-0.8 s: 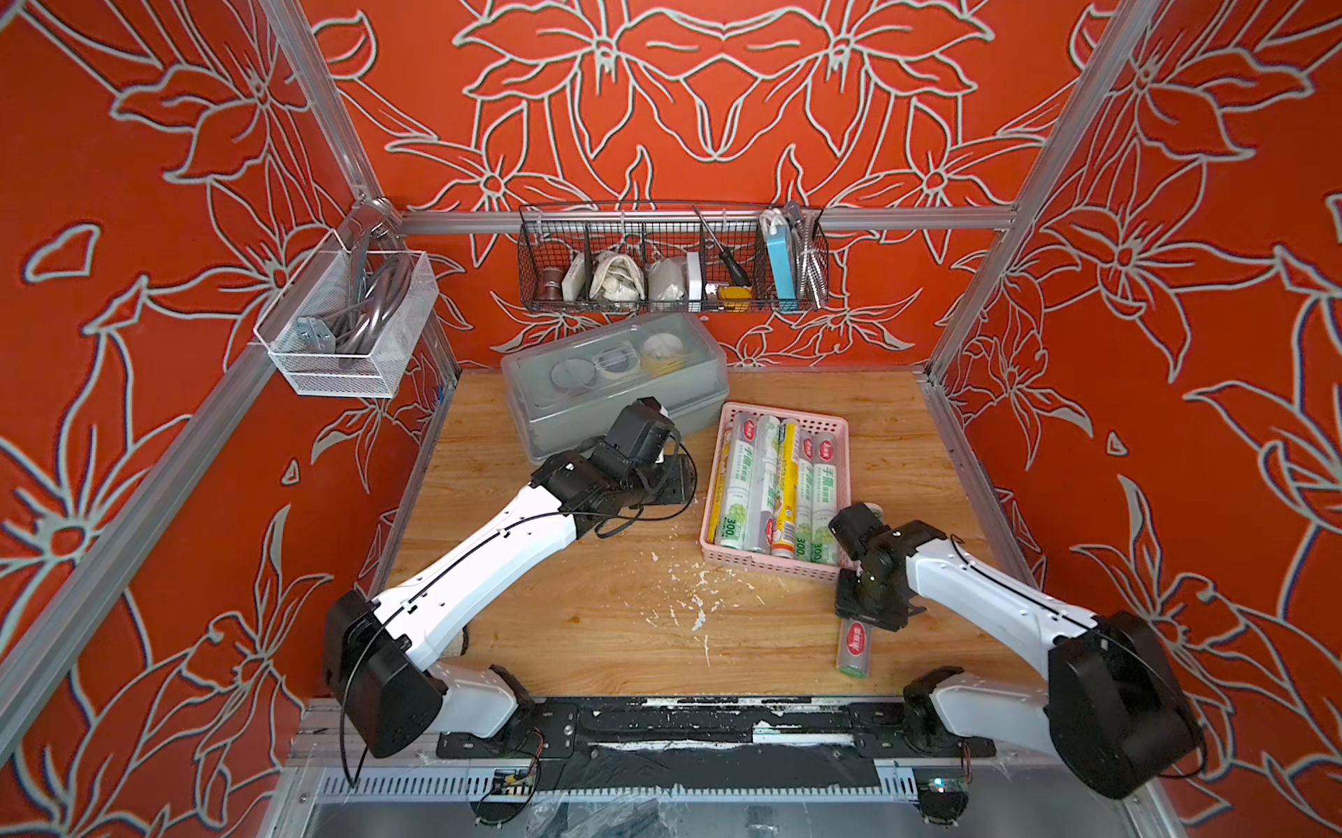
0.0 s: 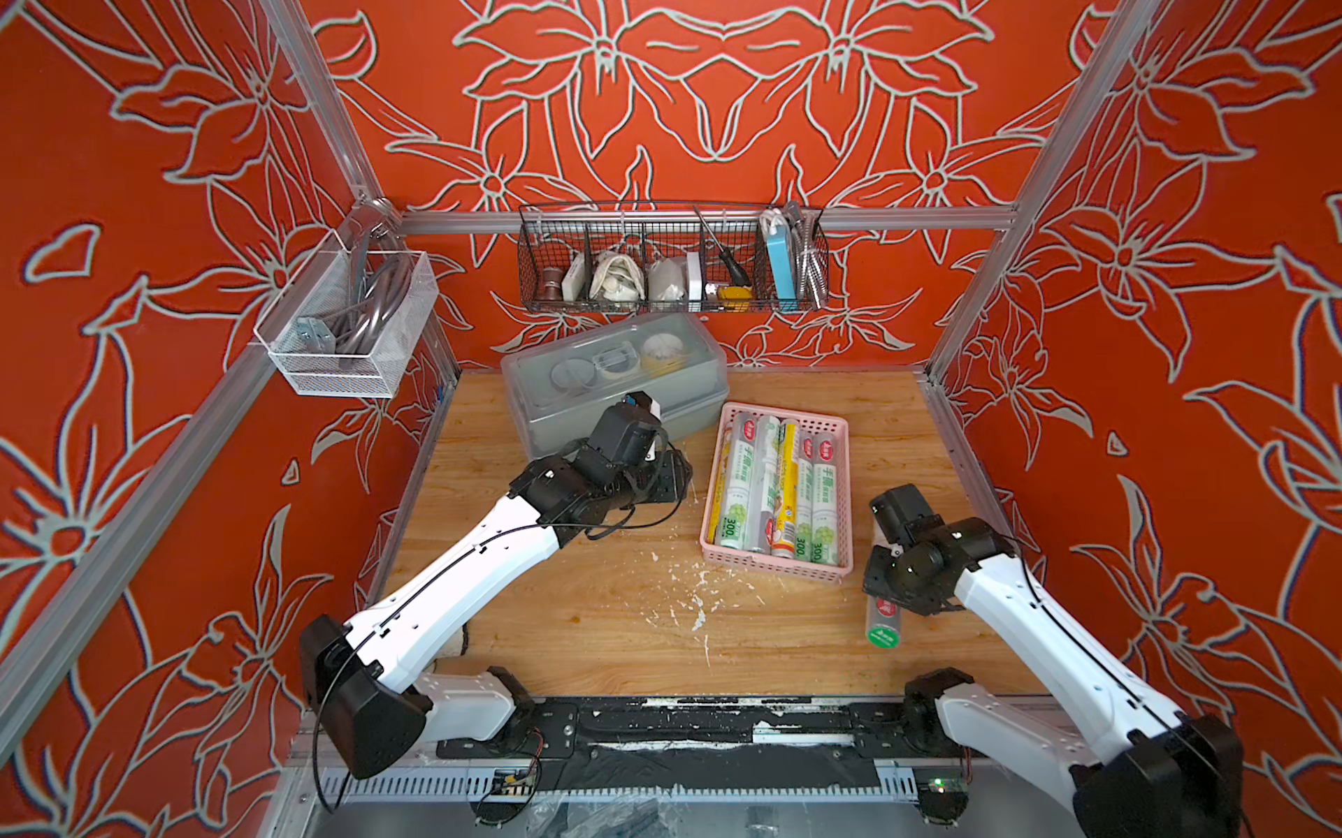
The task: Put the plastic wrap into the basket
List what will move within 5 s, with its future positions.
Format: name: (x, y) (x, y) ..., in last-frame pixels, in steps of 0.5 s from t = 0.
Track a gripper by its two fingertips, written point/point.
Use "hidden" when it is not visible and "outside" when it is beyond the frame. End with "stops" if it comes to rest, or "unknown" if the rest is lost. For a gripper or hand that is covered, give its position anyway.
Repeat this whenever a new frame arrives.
plastic wrap roll: (885, 570) (895, 566) (895, 559) (897, 558) (901, 548) (877, 489) (834, 479) (821, 484) (818, 488) stops
robot's left gripper: (662, 473)/(691, 471) (661, 474)/(689, 471) (656, 470)/(685, 468) (654, 472)/(682, 470) (654, 471)/(682, 469) (653, 470)/(682, 469) (648, 466)/(677, 465) (646, 468)/(675, 467) (643, 468)/(673, 467) (632, 466)/(663, 464) (595, 432)/(639, 430)
robot's right gripper: (872, 585)/(901, 596) (878, 587)/(905, 600) (874, 576)/(904, 590) (881, 555)/(915, 570) (884, 555)/(909, 566) (875, 482)/(901, 490) (819, 476)/(843, 482) (807, 480)/(831, 486) (804, 487)/(828, 493) (807, 468)/(839, 475) (835, 435)/(885, 440)

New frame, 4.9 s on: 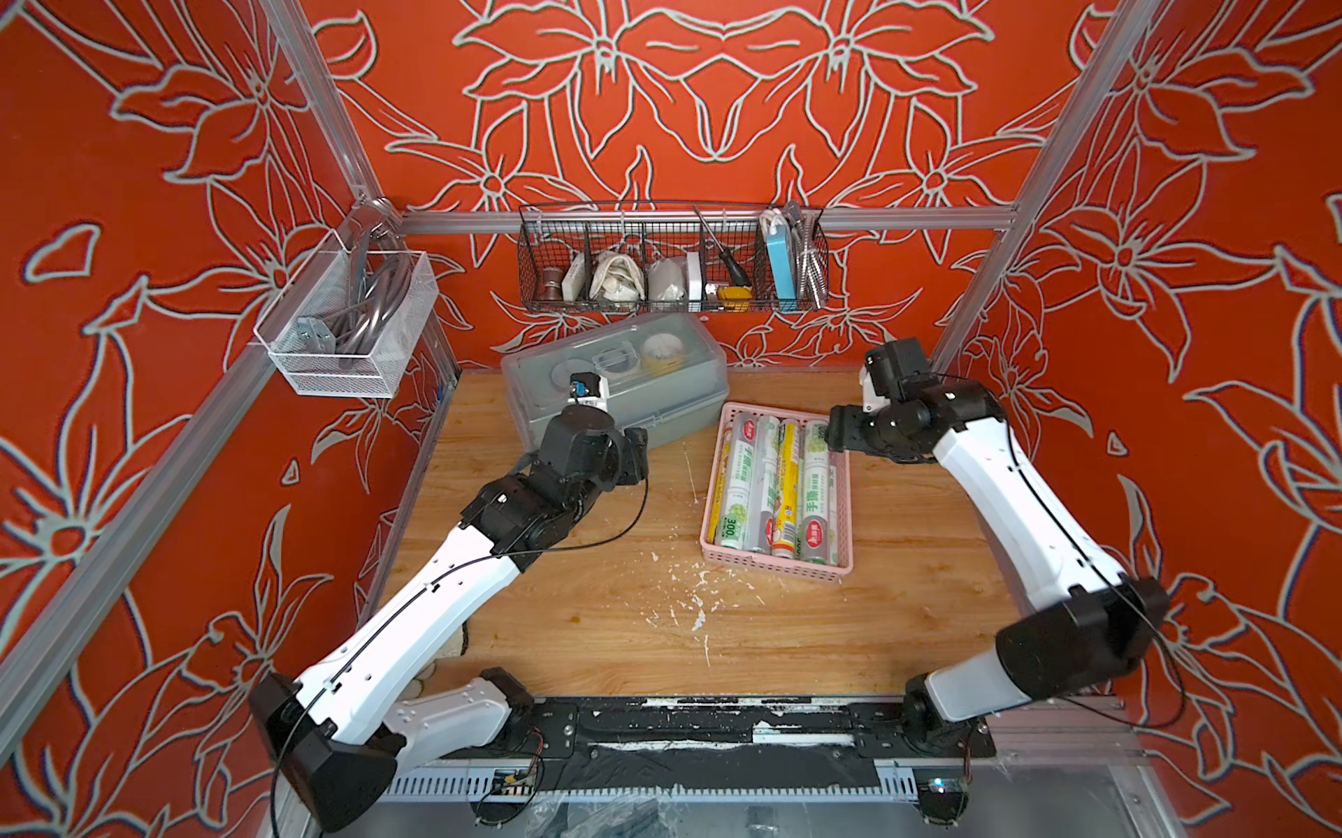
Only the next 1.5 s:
robot's left gripper: (606, 436)/(645, 434) (522, 467)/(578, 459) (498, 506)/(549, 496) (510, 509)/(559, 501)
robot's right gripper: (830, 437)/(875, 442) (878, 488)/(933, 498) (873, 498)/(925, 505) (857, 494)/(908, 494)

